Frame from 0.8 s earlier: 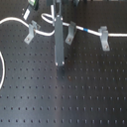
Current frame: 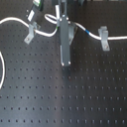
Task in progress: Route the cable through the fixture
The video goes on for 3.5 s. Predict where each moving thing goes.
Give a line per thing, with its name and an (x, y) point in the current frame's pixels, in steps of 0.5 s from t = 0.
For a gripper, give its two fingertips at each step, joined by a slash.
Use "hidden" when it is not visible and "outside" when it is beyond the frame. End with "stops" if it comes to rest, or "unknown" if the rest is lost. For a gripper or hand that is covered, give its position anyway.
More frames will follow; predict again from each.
white cable: (56, 29) (58, 28) (58, 27) (59, 27) (59, 26) (60, 26) stops
robot gripper: (59, 26)/(60, 23) (61, 20)/(61, 17) (61, 18)/(61, 16) (61, 17)/(60, 14) (58, 9)/(57, 7) (60, 5)/(58, 4) (62, 8)/(60, 7) (63, 12)/(61, 10)

